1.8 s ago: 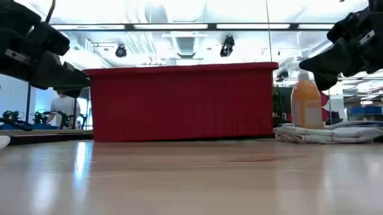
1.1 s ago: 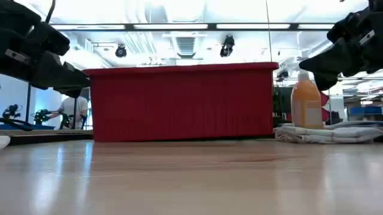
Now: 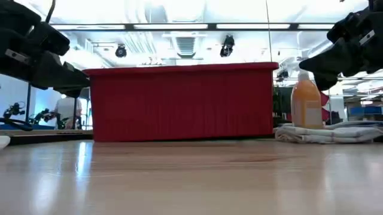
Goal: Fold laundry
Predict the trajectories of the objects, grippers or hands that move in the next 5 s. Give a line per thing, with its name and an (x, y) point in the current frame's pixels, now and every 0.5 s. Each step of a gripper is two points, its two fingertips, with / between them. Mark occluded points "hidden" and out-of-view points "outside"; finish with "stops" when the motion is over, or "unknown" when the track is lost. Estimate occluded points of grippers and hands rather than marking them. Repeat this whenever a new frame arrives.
left gripper: (90, 82)/(77, 97) (90, 82)/(77, 97) (90, 82)/(77, 97) (90, 82)/(77, 97) (90, 82)/(77, 97) (90, 82)/(77, 97) (101, 45)/(82, 79) (101, 16)/(79, 61) (100, 15)/(78, 59) (103, 18)/(79, 61) (105, 21)/(80, 63)
right gripper: (299, 65)/(320, 90) (299, 65)/(320, 90) (299, 65)/(320, 90) (299, 65)/(320, 90) (298, 63)/(320, 90) (295, 50)/(321, 88) (288, 32)/(317, 73) (241, 28)/(273, 48) (197, 69)/(220, 76) (192, 94)/(211, 98) (198, 109)/(211, 111)

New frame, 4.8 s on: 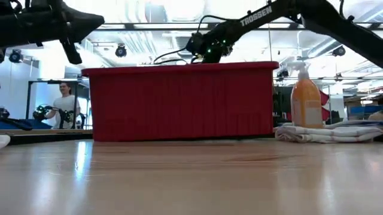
khaki pants: hidden hidden hidden (183, 57) (191, 58) (193, 65) (181, 88) (200, 96) (203, 97) (205, 97) (206, 97)
left gripper: (104, 20)/(80, 63) (105, 21)/(81, 64) (105, 21)/(81, 64) (105, 16)/(84, 63) (109, 22)/(84, 68) (112, 28)/(84, 71) (114, 30)/(85, 72) outside outside outside outside
right gripper: (194, 105)/(212, 107) (202, 115)/(208, 116) (194, 73)/(198, 74) outside outside outside outside (311, 57)/(316, 60) (319, 65)/(324, 67) outside outside

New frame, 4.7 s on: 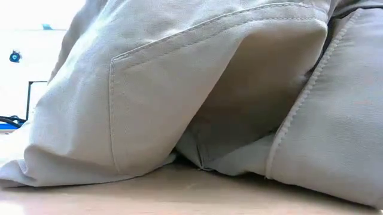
khaki pants: (206, 97) (206, 97) (206, 97) (206, 97) (198, 98) (189, 100) (180, 102) (186, 103) (200, 106) (218, 109) (227, 110)
left gripper: outside outside (141, 75)/(126, 84) (141, 107)/(126, 113) (136, 110)/(124, 115) (131, 113)/(123, 116) (126, 116)/(122, 118) (110, 108)/(107, 109) (82, 88)/(78, 88) (65, 97)/(59, 97) (72, 88)/(61, 93)
right gripper: outside outside outside outside outside outside (272, 93)/(281, 99) (269, 110)/(276, 113) (286, 107)/(291, 109) (313, 99)/(318, 100) (330, 94)/(335, 95)

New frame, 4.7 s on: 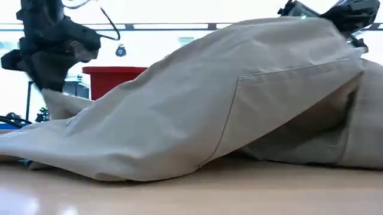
khaki pants: (224, 110) (229, 110) (233, 110) (239, 110) (245, 110) (257, 116) (257, 118) (254, 120) (252, 122) (247, 124) (236, 129)
left gripper: (59, 100)/(51, 100) (79, 82)/(67, 89) (100, 64)/(82, 78) (100, 97)/(83, 104) (99, 132)/(84, 131) (84, 138)/(75, 136) (70, 139)/(66, 137) (124, 121)/(107, 122) (182, 103)/(150, 105) (188, 127)/(164, 127) (177, 136)/(167, 135)
right gripper: (323, 96)/(328, 97) (333, 93)/(338, 94) (344, 90)/(348, 92) (356, 87)/(360, 89) (367, 84)/(372, 86) outside outside outside (332, 105)/(338, 107) (336, 113)/(342, 115) (321, 128)/(327, 129)

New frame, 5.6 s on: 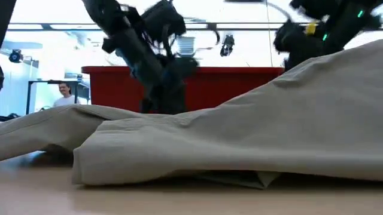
khaki pants: (233, 128) (233, 128) (233, 128) (233, 123) (232, 113) (227, 104) (219, 96) (213, 87) (211, 87) (210, 87) (207, 86)
left gripper: (176, 128)/(148, 124) (174, 5)/(159, 22) (285, 20)/(218, 47) (326, 27)/(269, 65) (298, 46)/(252, 73) (255, 54)/(221, 68) (212, 47)/(197, 50) outside outside outside outside
right gripper: (284, 102)/(299, 107) (317, 47)/(336, 46) (345, 49)/(359, 56) (365, 62)/(374, 59) (365, 54)/(371, 55) outside outside (338, 39)/(343, 41) (346, 43)/(351, 45) (355, 47)/(360, 49) (364, 45)/(370, 46)

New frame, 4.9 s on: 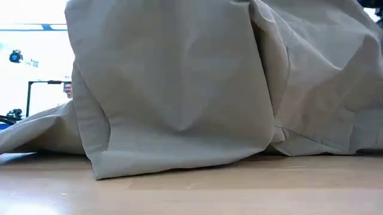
khaki pants: (209, 87) (194, 81) (197, 78) (187, 94) (177, 110) (170, 120) (168, 122) (168, 122) (167, 123) (165, 124) (161, 125)
left gripper: outside outside outside outside outside (124, 92)/(118, 96) (138, 64)/(129, 76) (113, 74)/(98, 83) (83, 123)/(68, 123) (82, 127)/(72, 126) (89, 110)/(84, 109)
right gripper: (362, 51)/(368, 53) (377, 15)/(381, 13) (375, 33)/(379, 33) (339, 64)/(343, 64) (303, 96)/(307, 95) (284, 106)/(288, 102) (290, 83)/(296, 73) (296, 86)/(305, 75) (291, 93)/(301, 82) (287, 95)/(298, 86) (290, 107)/(299, 94)

